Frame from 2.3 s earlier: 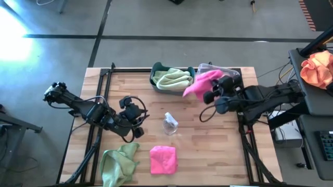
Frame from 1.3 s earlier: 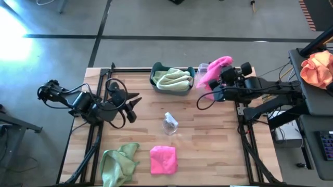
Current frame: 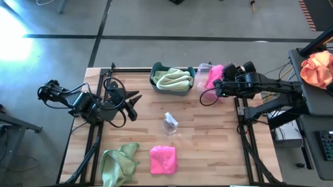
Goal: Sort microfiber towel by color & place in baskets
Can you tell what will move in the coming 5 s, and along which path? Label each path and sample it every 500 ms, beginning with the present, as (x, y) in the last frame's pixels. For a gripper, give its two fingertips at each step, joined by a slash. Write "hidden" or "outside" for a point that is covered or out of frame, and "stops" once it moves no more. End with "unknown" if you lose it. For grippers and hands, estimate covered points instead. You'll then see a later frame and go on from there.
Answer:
robot's left gripper: (140, 92)/(142, 95) (140, 92)/(142, 95) (140, 93)/(142, 96) (140, 98)/(142, 102) (141, 102)/(142, 105) (140, 109)/(141, 112) (139, 111)/(140, 115) stops
robot's right gripper: (226, 69)/(230, 67) (214, 91)/(216, 89) (197, 122)/(198, 120) (186, 139)/(187, 137) (184, 158)/(185, 156) (178, 165)/(179, 162) (175, 164)/(176, 161) (172, 163)/(175, 158) (172, 160)/(174, 154) (175, 159)/(177, 153) (171, 163)/(173, 157)

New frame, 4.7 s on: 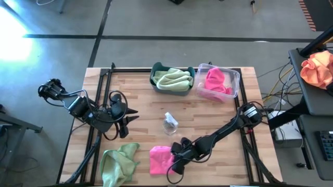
folded pink microfiber towel: (163, 160) (158, 165) (155, 167) (155, 167) (157, 154) (159, 129) (166, 108) (180, 92) (201, 82) (213, 75) (218, 71)
robot's left gripper: (138, 113)/(139, 116) (138, 114)/(139, 117) (138, 114)/(139, 118) (138, 114)/(139, 118) (137, 114)/(138, 117) (136, 113)/(137, 117) (136, 113)/(137, 116) (135, 112)/(136, 116) (132, 110)/(133, 114) (128, 103)/(129, 106) (128, 93)/(129, 96)
robot's right gripper: (173, 160)/(175, 155) (169, 167)/(171, 162) (165, 166)/(166, 163) (165, 165)/(165, 165) (163, 155)/(163, 154) (163, 129)/(163, 128) (169, 112)/(169, 112) (185, 94)/(185, 94) (197, 86)/(197, 86) (209, 78)/(209, 78) (220, 74)/(220, 74)

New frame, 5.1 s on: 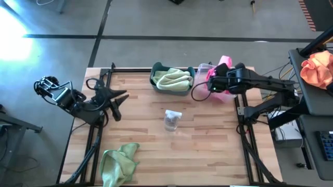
folded pink microfiber towel: (219, 71) (219, 71) (219, 72) (217, 74) (215, 76) (213, 79) (212, 81) stops
robot's left gripper: (127, 92)/(129, 95) (127, 89)/(129, 92) (127, 89)/(128, 92) (127, 89)/(128, 92) (126, 89)/(128, 92) (126, 89)/(128, 92) (128, 94)/(129, 97) (127, 114)/(126, 118) (116, 128)/(115, 131) (112, 140)/(111, 143) (111, 152)/(109, 155)
robot's right gripper: (221, 72)/(221, 72) (224, 71)/(224, 71) (224, 72)/(224, 72) (222, 76)/(222, 76) (219, 75)/(220, 75) (217, 77)/(220, 75) (209, 80)/(212, 78) (193, 84)/(195, 83) (179, 100)/(180, 98) (180, 109)/(181, 107) (175, 121)/(176, 119)

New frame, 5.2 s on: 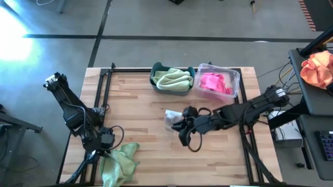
green microfiber towel: (119, 165) (119, 165) (119, 165) (119, 165) (119, 165) (119, 165) (119, 165) (130, 165) stops
robot's left gripper: (110, 154)/(108, 158) (114, 159)/(112, 162) (114, 160)/(113, 163) (119, 162)/(117, 165) (115, 163)/(113, 166) (114, 166)/(112, 169) (118, 165)/(116, 168) (130, 165)/(129, 168) (133, 161)/(131, 165) (133, 159)/(131, 166) (134, 158)/(132, 163)
robot's right gripper: (172, 126)/(173, 124) (168, 129)/(169, 127) (167, 128)/(168, 126) (168, 128)/(169, 126) (169, 128)/(169, 127) (169, 130)/(169, 128) (169, 130)/(170, 129) (176, 131)/(176, 129) stops

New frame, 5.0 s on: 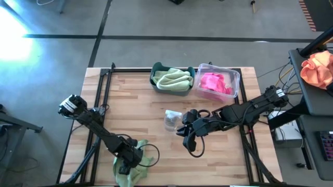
green microfiber towel: (131, 165) (134, 165) (136, 164) (137, 161) (136, 161) (136, 161) (136, 161) (135, 161) (137, 162) (143, 152) (146, 126)
robot's left gripper: (134, 158)/(132, 163) (134, 159)/(134, 162) (136, 152)/(135, 155) (137, 147)/(137, 150) (138, 151)/(138, 154) (134, 150)/(134, 157) (135, 151)/(135, 158) (135, 153)/(135, 155) (136, 156)/(136, 156) (140, 146)/(140, 146) (144, 126)/(144, 126)

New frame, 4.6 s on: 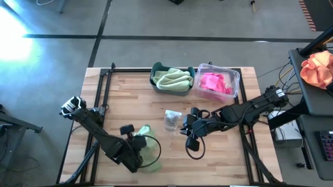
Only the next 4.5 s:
green microfiber towel: (145, 150) (146, 119) (148, 89) (148, 67) (148, 62) (153, 62) (163, 63) (173, 64) (175, 70) (174, 77)
robot's left gripper: (141, 142)/(141, 142) (146, 122)/(146, 122) (149, 93)/(149, 93) (137, 56)/(138, 56) (139, 56)/(140, 56) (139, 53)/(139, 53) (138, 50)/(138, 51) (170, 55)/(170, 55) (172, 59)/(173, 60) (174, 67)/(174, 67)
robot's right gripper: (181, 132)/(181, 130) (183, 130)/(183, 127) (189, 114)/(189, 112) (192, 99)/(193, 97) (192, 98)/(193, 96) (192, 98)/(193, 95) (192, 98)/(193, 95) (192, 97)/(193, 94) (194, 95)/(195, 93) (195, 95)/(196, 92)

